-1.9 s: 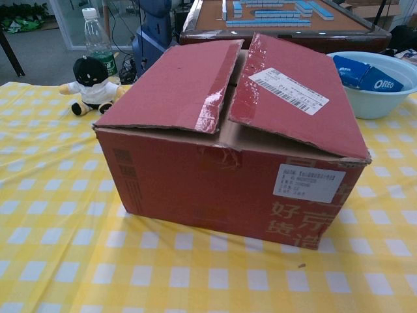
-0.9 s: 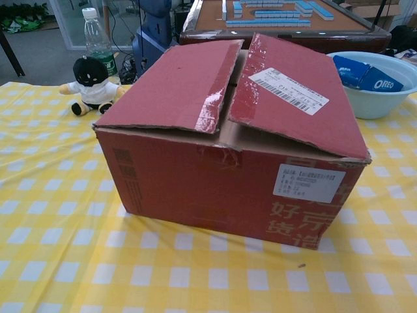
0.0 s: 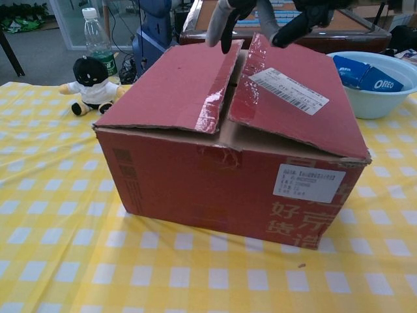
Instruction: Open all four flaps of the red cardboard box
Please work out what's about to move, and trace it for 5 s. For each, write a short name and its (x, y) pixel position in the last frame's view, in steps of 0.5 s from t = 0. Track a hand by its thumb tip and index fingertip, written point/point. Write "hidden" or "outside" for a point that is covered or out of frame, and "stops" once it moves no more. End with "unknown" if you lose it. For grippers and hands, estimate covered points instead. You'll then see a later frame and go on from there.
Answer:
right robot hand: (262, 2)/(210, 44) (244, 39)/(206, 80) (253, 43)/(218, 86) (266, 20)/(228, 66) (290, 3)/(247, 35) outside outside outside outside outside outside

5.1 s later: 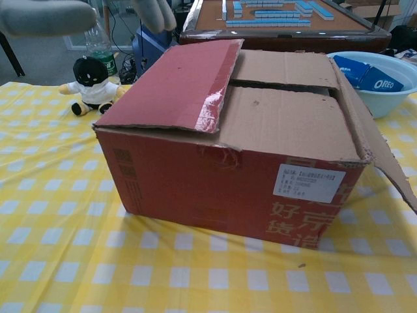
left robot hand: (93, 18)/(157, 31) (231, 68)/(268, 77) (253, 95)/(271, 98) (243, 107)/(246, 109) (228, 105)/(222, 106) (206, 59)/(201, 62) (175, 2)/(171, 14) outside outside outside outside

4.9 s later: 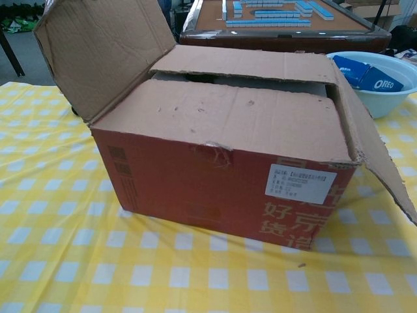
right robot hand: outside outside outside outside (405, 42)/(358, 3) (363, 66)/(319, 16) (315, 82)/(280, 33) (306, 79)/(274, 36) (314, 37)/(283, 10) outside (335, 7)/(306, 0)

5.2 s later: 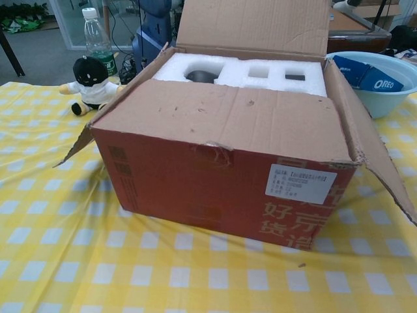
red cardboard box: (227, 138) (227, 138) (227, 138) (227, 138) (226, 139) (225, 140) (225, 140) (225, 140) (225, 140) (225, 140) (225, 149)
right robot hand: (335, 7)/(306, 0) (352, 0)/(313, 0) (346, 25)/(302, 44) (329, 52)/(291, 87) (328, 56)/(294, 91) (338, 48)/(299, 82) (374, 19)/(317, 42) outside outside outside outside

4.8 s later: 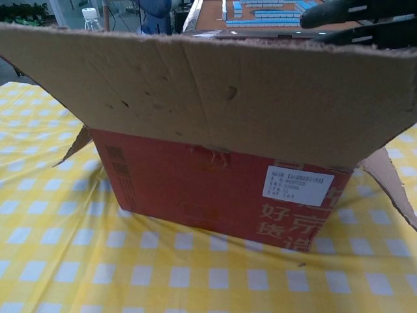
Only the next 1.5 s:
red cardboard box: (225, 140) (225, 163) stops
right robot hand: outside (391, 3)/(340, 36) (416, 42)/(395, 64) outside

